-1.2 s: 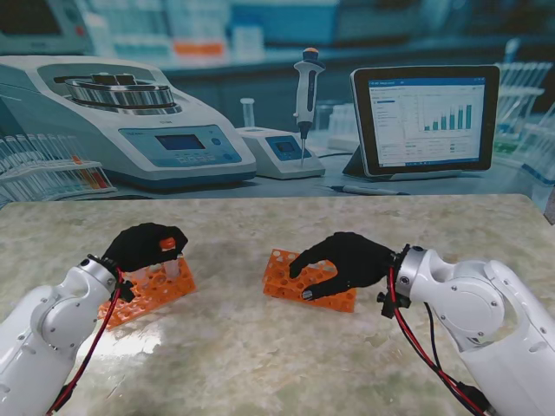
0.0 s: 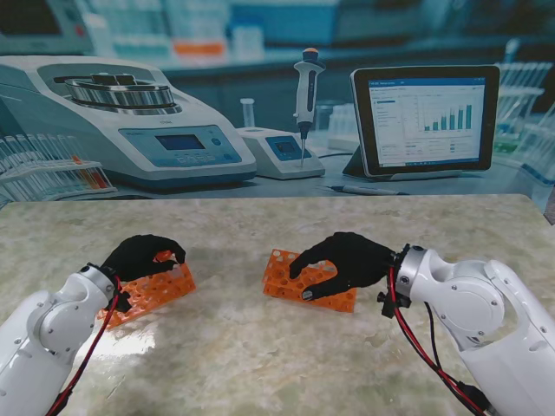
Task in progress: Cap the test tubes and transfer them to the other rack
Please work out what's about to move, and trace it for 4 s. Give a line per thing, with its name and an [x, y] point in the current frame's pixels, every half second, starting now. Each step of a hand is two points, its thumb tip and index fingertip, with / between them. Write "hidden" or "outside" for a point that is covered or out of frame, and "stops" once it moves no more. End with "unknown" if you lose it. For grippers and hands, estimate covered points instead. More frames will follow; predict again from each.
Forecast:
left robot hand: [174, 264]/[182, 261] [178, 266]/[187, 259] [181, 270]/[191, 257] [191, 256]/[201, 241] [226, 250]/[236, 232] [250, 257]/[257, 239] [258, 271]/[263, 255] [258, 282]/[262, 268] [255, 283]/[259, 270]
right robot hand: [304, 296]/[292, 275] [304, 296]/[292, 275] [304, 296]/[292, 276] [311, 296]/[299, 273] [324, 296]/[312, 272] [337, 311]/[327, 284] [342, 320]/[333, 295] [339, 319]/[332, 298] [333, 315]/[330, 298]

